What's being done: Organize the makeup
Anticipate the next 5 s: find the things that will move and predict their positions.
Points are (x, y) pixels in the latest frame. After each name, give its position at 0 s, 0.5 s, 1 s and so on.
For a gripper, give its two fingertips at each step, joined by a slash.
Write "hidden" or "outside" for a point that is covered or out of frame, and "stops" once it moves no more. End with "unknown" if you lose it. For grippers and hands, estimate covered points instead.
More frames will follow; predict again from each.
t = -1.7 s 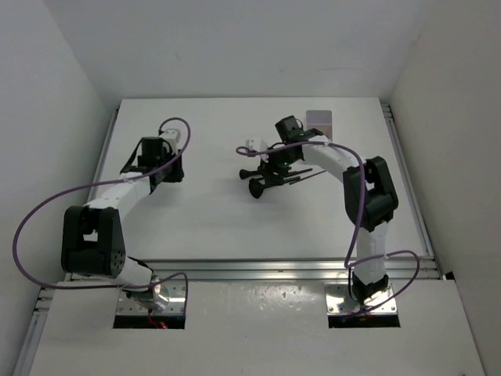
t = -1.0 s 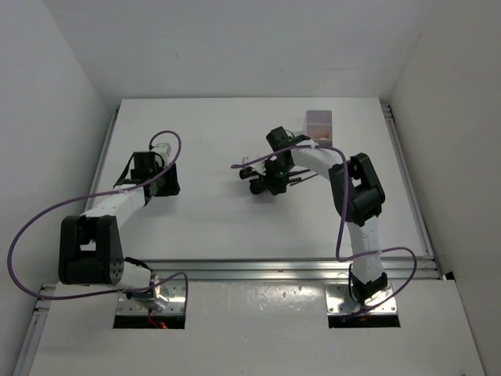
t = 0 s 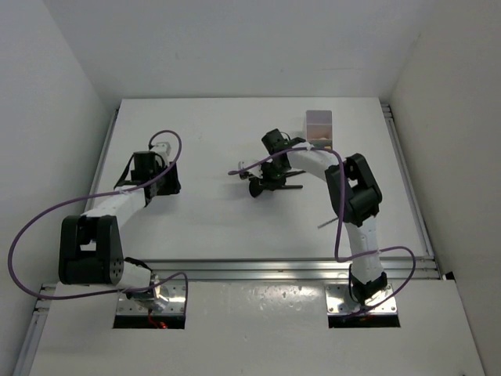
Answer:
black fan brush: (272, 187) (267, 143) (308, 102) (322, 106) (326, 116) (330, 120) stops
thin black liner brush: (335, 219) (356, 236) (370, 244) (373, 246) (373, 246) (373, 246) (373, 246) (372, 245) (372, 236) (376, 200) (350, 114)
robot's left gripper: (169, 187)/(180, 186) (171, 187)/(182, 187) (171, 189)/(182, 189) (171, 190)/(182, 190) (172, 189)/(183, 189) (172, 191)/(183, 192) (174, 189)/(185, 191) (173, 189)/(184, 190) (173, 189)/(184, 190) (172, 188)/(184, 190) (186, 175)/(197, 179)
robot's right gripper: (272, 189)/(272, 186) (261, 167)/(262, 164) (323, 89)/(325, 89) (319, 103)/(322, 103) (329, 113)/(353, 114) (376, 209)/(400, 224) (366, 236)/(381, 248) (370, 244)/(377, 250) (370, 245)/(371, 245) (373, 208)/(374, 209) (361, 103)/(362, 103)

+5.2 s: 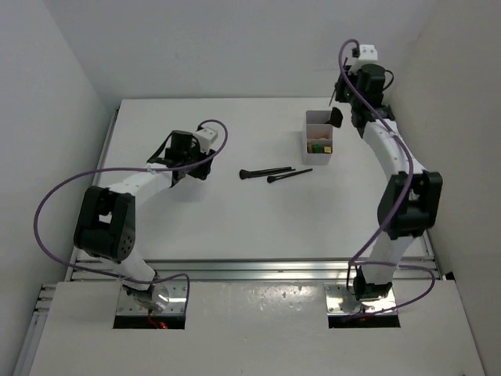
thin black liner brush: (338, 81) (322, 101) (321, 117) stops
small round-headed black brush: (289, 175) (289, 175) (289, 175) (289, 175) (289, 175) (289, 178) (290, 182) stops
robot's left gripper: (201, 166)/(210, 170) (236, 160)/(242, 165) (252, 159)/(258, 160) (259, 170)/(260, 170) (256, 180)/(257, 180) (245, 167)/(248, 167) (245, 157)/(250, 157) (265, 152)/(274, 161) (294, 179)/(299, 194) (290, 178)/(295, 192) (295, 187)/(295, 188)
robot's right gripper: (339, 84)/(340, 84) (321, 104)/(322, 104) (312, 116)/(322, 116) (312, 114)/(330, 113) (319, 130)/(338, 129) (327, 128)/(348, 125) (328, 137)/(349, 133) (326, 155)/(348, 151) (342, 156)/(366, 154) (340, 163)/(363, 161) (340, 163)/(363, 161)

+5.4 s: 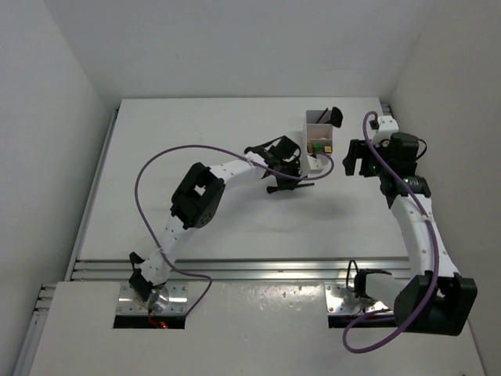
small round-headed black brush: (290, 187) hidden (280, 128) (282, 131) (282, 132) (288, 132) (299, 123) (300, 119) (295, 120) (303, 114) (314, 112)
robot's left gripper: (294, 187)/(294, 188) (283, 142)/(282, 143) (274, 132)/(273, 133) (288, 133)/(287, 134) (290, 138)/(289, 139) (288, 137)/(287, 138) (274, 104)/(281, 119) (292, 122)/(300, 128) (300, 121)/(300, 121) (300, 92)/(301, 94) (317, 106)/(318, 107)
robot's right gripper: (346, 160)/(371, 158) (370, 140)/(397, 144) (337, 131)/(353, 125) (293, 148)/(303, 136) (296, 145)/(306, 135) (289, 147)/(290, 146) (310, 142)/(311, 142) (298, 137)/(300, 136) (293, 140)/(294, 139) (314, 147)/(339, 141) (337, 161)/(366, 158)

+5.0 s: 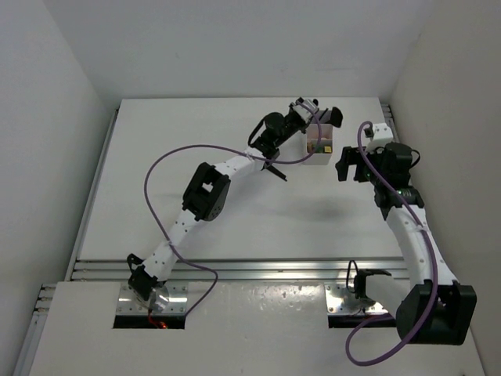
robot's left gripper: (316, 106)/(318, 107) (309, 104)/(324, 120) (271, 53)/(272, 53) (257, 150)/(260, 150) (260, 153)/(262, 153) (258, 159)/(261, 158) (257, 163)/(260, 163) (257, 164)/(260, 163) (257, 165)/(260, 164) (259, 166)/(264, 165) (261, 162)/(266, 162)
robot's right gripper: (337, 164)/(366, 160) (338, 171)/(367, 166) (330, 173)/(357, 167) (326, 176)/(352, 170) (327, 179)/(354, 172) (328, 180)/(355, 174) (329, 180)/(357, 172) stops

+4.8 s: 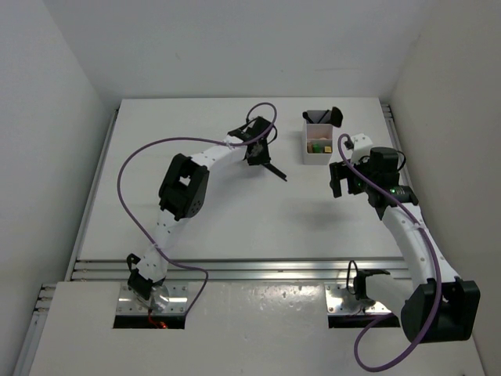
slim black eye brush: (268, 168) (268, 168) (268, 168) (268, 168) (268, 168) (266, 168) (251, 168) (237, 166) (235, 167) (233, 168) (250, 113)
robot's left gripper: (260, 164)/(266, 163) (261, 163)/(267, 162) (260, 167)/(264, 166) (261, 166)/(267, 165) (262, 164)/(268, 163) (263, 163)/(266, 163) (252, 164)/(252, 164) (239, 162)/(239, 162) (234, 163)/(239, 164) (237, 164)/(237, 164) (239, 133)/(239, 133)

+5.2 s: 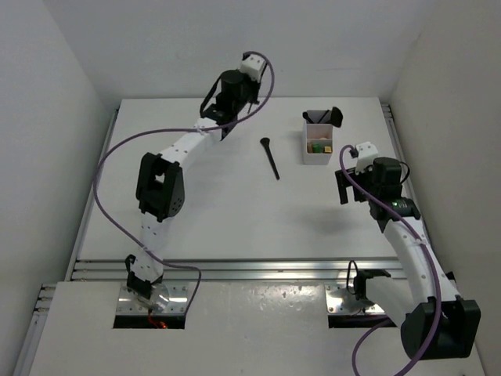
slim black eye brush: (258, 89) (315, 95) (311, 100) (314, 107) (315, 115) (315, 118) stops
robot's left gripper: (261, 84)/(261, 84) (323, 85)/(323, 85) (314, 95)/(314, 95) (317, 102)/(317, 102) (316, 110)/(318, 111) (302, 94)/(315, 103) (265, 68)/(276, 69) (252, 161)/(274, 161) (259, 157)/(280, 158) (269, 161)/(274, 162) (261, 157)/(261, 157)
robot's right gripper: (341, 188)/(370, 180) (342, 197)/(371, 188) (344, 201)/(373, 191) (345, 204)/(374, 193) (346, 205)/(374, 193) (344, 198)/(373, 187) (336, 188)/(365, 180) (336, 195)/(364, 185) (337, 196)/(366, 186) stops

